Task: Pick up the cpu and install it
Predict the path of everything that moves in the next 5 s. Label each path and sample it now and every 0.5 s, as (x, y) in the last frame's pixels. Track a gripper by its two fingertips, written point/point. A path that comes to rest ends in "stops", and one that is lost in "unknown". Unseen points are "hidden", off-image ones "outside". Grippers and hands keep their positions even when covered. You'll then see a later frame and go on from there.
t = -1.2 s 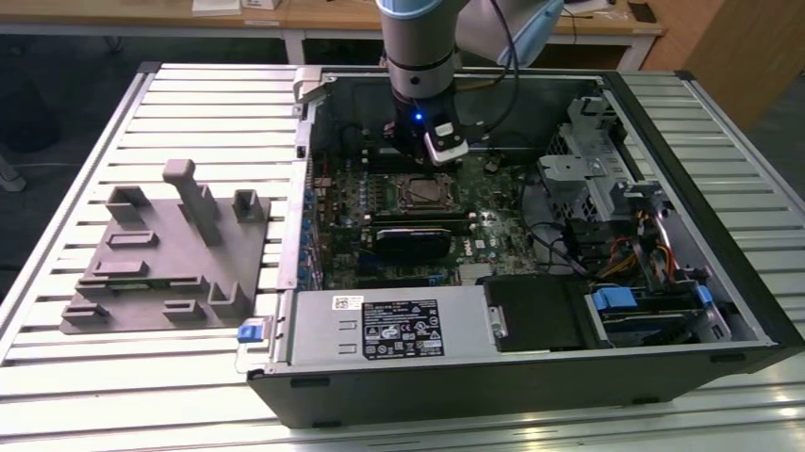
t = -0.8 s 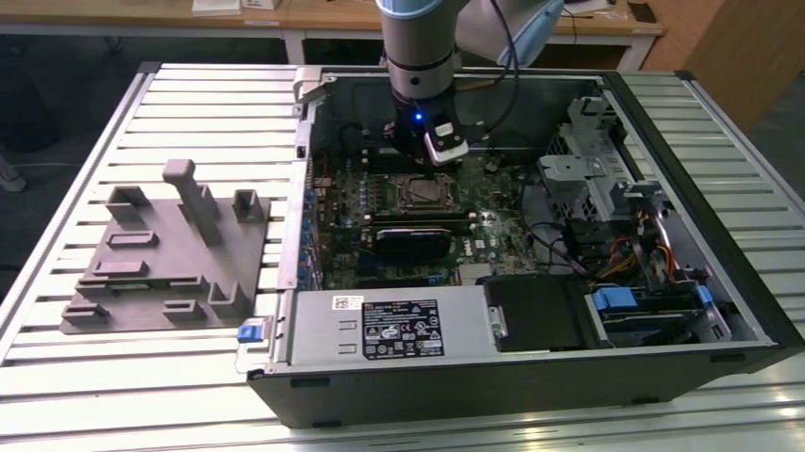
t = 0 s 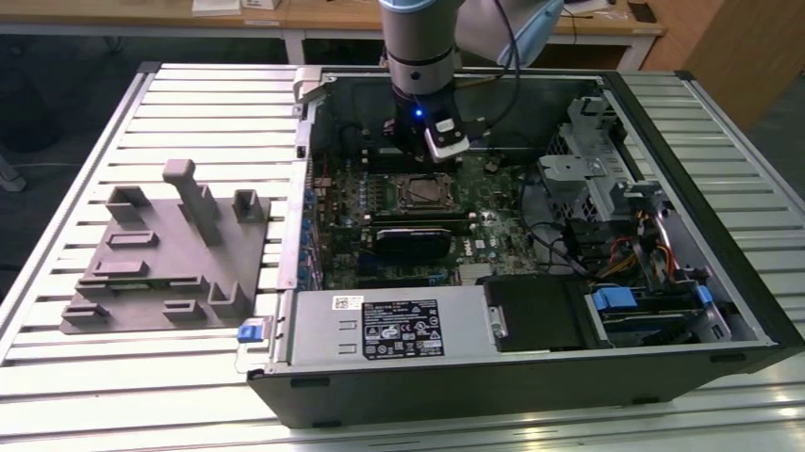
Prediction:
gripper: (429, 174)/(429, 174) (429, 171)/(429, 171) (430, 167)/(430, 167) (430, 166)/(430, 166) (430, 168)/(430, 168) (431, 174)/(430, 174) (430, 179)/(430, 179) (430, 185)/(429, 185) stops

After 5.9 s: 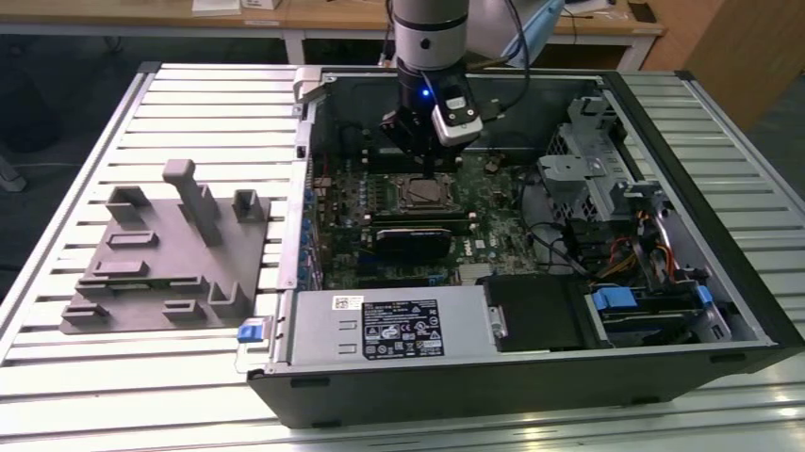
gripper: (429, 180)/(429, 180) (429, 180)/(429, 180) (429, 178)/(429, 178) (430, 178)/(429, 178) (430, 182)/(430, 181) (431, 188)/(431, 187) (432, 194)/(432, 194) (432, 199)/(432, 199) (429, 201)/(429, 201) stops

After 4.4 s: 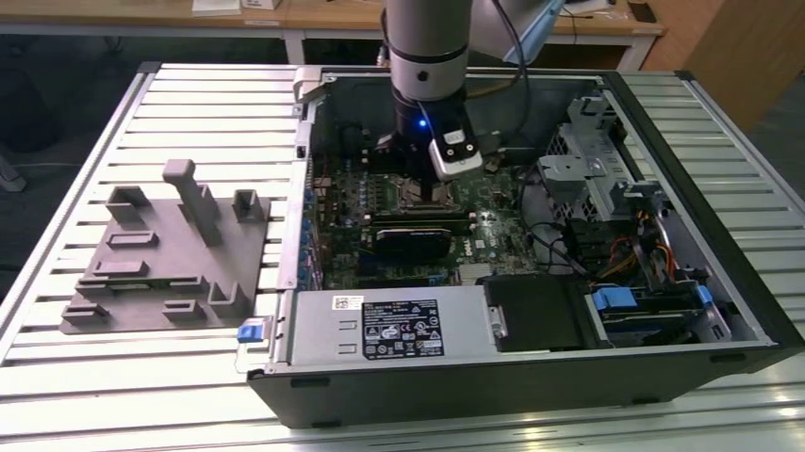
gripper: (427, 202)/(426, 202) (425, 204)/(424, 204) (422, 208)/(422, 208) (421, 211)/(420, 211) (420, 210)/(420, 210) stops

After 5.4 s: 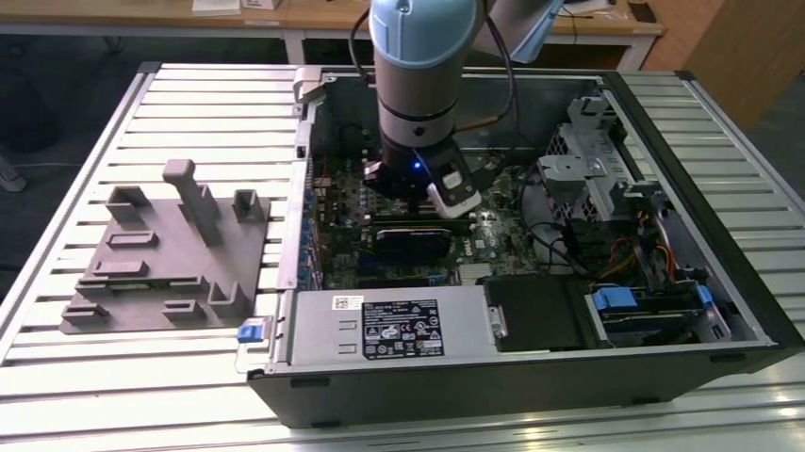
gripper: (413, 213)/(412, 213) (410, 212)/(410, 212) (408, 213)/(407, 213) (405, 213)/(405, 213) (403, 213)/(403, 213) (401, 213)/(401, 213) (401, 212)/(400, 212) (398, 209)/(397, 209) stops

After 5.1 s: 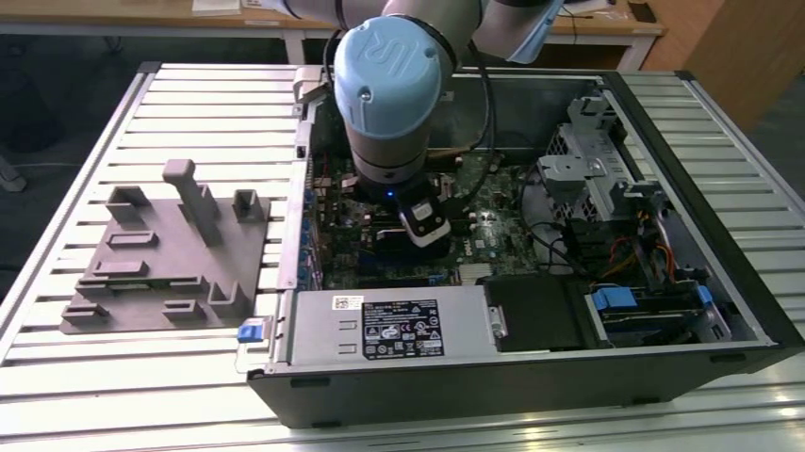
gripper: (392, 212)/(392, 212) (392, 210)/(392, 210) (392, 205)/(392, 205) (393, 202)/(392, 202) (394, 206)/(393, 206) (398, 207)/(397, 207) (402, 206)/(401, 206) (403, 205)/(403, 205) (407, 203)/(406, 203) (413, 201)/(413, 201) (417, 198)/(417, 198)

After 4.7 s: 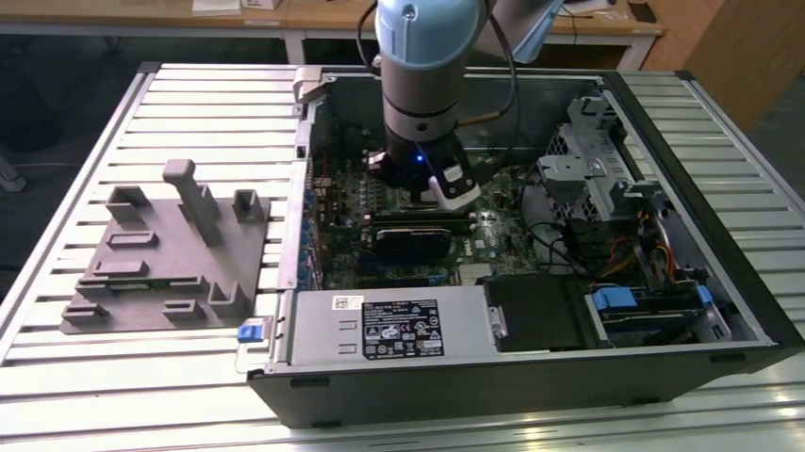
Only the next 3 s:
gripper: (415, 200)/(415, 200) (419, 197)/(418, 197) (422, 196)/(421, 196) (424, 193)/(424, 193) (425, 192)/(425, 192) stops

